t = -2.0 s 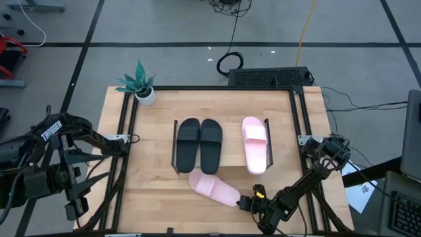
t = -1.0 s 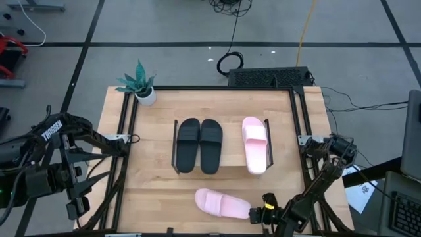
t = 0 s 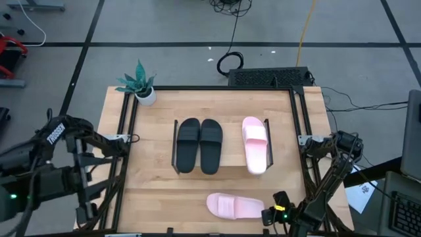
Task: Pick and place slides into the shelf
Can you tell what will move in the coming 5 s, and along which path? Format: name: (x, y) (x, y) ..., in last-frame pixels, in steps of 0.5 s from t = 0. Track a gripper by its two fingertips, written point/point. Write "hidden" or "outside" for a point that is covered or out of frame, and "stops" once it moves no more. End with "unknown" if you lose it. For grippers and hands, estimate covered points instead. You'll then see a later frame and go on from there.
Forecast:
pink slide sandal: (236, 206) (240, 207) (244, 208) stops
robot's left gripper: (122, 160)/(124, 175) (145, 162)/(147, 176) (146, 160)/(149, 174) (149, 158)/(152, 172) (149, 158)/(152, 172) (152, 163)/(155, 177) stops
robot's right gripper: (264, 211)/(264, 211) (270, 215)/(272, 215) (270, 220)/(272, 219) (270, 222)/(273, 221) (270, 227)/(273, 226) (265, 219)/(267, 218) (252, 208)/(255, 207) (246, 204)/(250, 203) (241, 208)/(244, 207) (243, 210)/(246, 209) (236, 212)/(239, 211)

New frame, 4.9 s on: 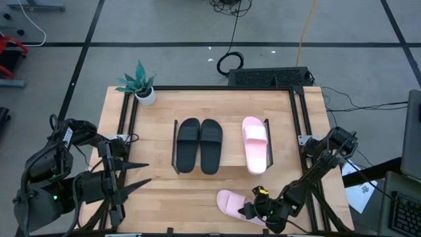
pink slide sandal: (245, 207) (243, 209) (241, 214) (234, 212) (239, 181) (243, 156) (244, 140) (244, 134) (242, 122) (237, 113) (230, 104)
robot's left gripper: (150, 165)/(153, 179) (150, 164)/(153, 178) (150, 164)/(153, 178) (153, 161)/(156, 175) (167, 168)/(168, 182) (186, 170)/(188, 182) (213, 173)/(216, 182) (222, 168)/(224, 176) (229, 169)/(234, 180) (224, 160)/(230, 171) (222, 146)/(229, 155)
robot's right gripper: (238, 211)/(241, 211) (235, 211)/(237, 211) (235, 218)/(235, 218) (232, 218)/(232, 218) (241, 188)/(241, 188) (243, 159)/(243, 159) (246, 150)/(246, 150) (248, 144)/(248, 144) (244, 134)/(244, 134) (239, 125)/(239, 125) (231, 118)/(231, 118)

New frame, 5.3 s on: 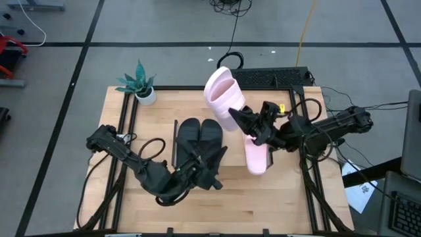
pink slide sandal: (226, 99) (220, 103) (220, 108) (218, 110) (214, 109) stops
robot's left gripper: (220, 138)/(227, 146) (218, 128)/(224, 136) (211, 111)/(219, 119) (195, 96)/(206, 104) (178, 99)/(188, 107) (174, 107)/(179, 117) (205, 109)/(208, 116) (200, 112)/(204, 118) (206, 114)/(210, 120) (198, 104)/(202, 109) (202, 107)/(207, 113)
robot's right gripper: (230, 109)/(230, 109) (225, 111)/(225, 111) (223, 117)/(223, 117) (220, 124)/(220, 124) (217, 116)/(217, 116) (216, 120)/(216, 120) stops

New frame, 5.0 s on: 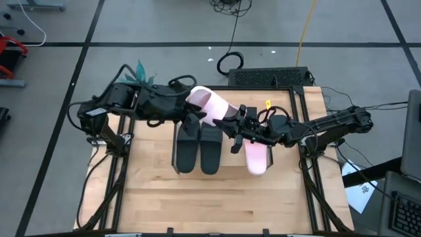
pink slide sandal: (213, 109) (213, 109) (212, 110) (212, 110) (203, 89) (197, 90) (204, 112) (218, 128) (230, 141) (234, 142) (234, 140)
robot's left gripper: (202, 107)/(207, 113) (207, 112)/(212, 118) (214, 118)/(214, 119) (212, 112)/(212, 112) (198, 91)/(198, 91) (187, 92)/(187, 92) (203, 104)/(203, 104) (217, 125)/(217, 125) (227, 131)/(227, 131) (231, 132)/(231, 132) (231, 130)/(231, 130)
robot's right gripper: (214, 120)/(214, 120) (214, 120)/(214, 120) (214, 121)/(214, 121) (212, 130)/(212, 127) (212, 143)/(212, 139) (231, 138)/(229, 132) (251, 115)/(251, 109) (254, 111)/(254, 106) (268, 103)/(268, 98) stops

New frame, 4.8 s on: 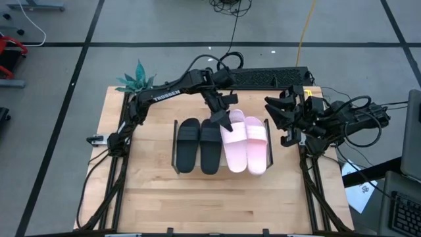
robot's right gripper: (266, 104)/(266, 99) (266, 104)/(266, 99) (266, 104)/(266, 99) (266, 104)/(266, 99) (266, 104)/(266, 99) (266, 104)/(266, 99) (266, 104)/(266, 99) (262, 106)/(263, 100) (262, 106)/(263, 100) (261, 104)/(262, 99) (252, 105)/(253, 99)

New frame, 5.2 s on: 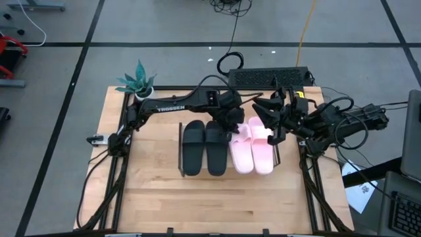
pink slide sandal: (261, 145) (263, 147) (264, 147) (264, 147) (265, 149) (266, 150) (267, 151) (266, 151) (266, 152) stops
black slide sandal: (216, 148) (218, 149) (218, 149) (218, 149) (218, 150) (220, 151) (220, 151) (220, 151) (219, 152) stops
small wooden shoe shelf: (228, 148) (229, 149) (230, 149) (230, 149) (230, 150) (231, 151) (232, 152) (232, 151) (231, 152) stops

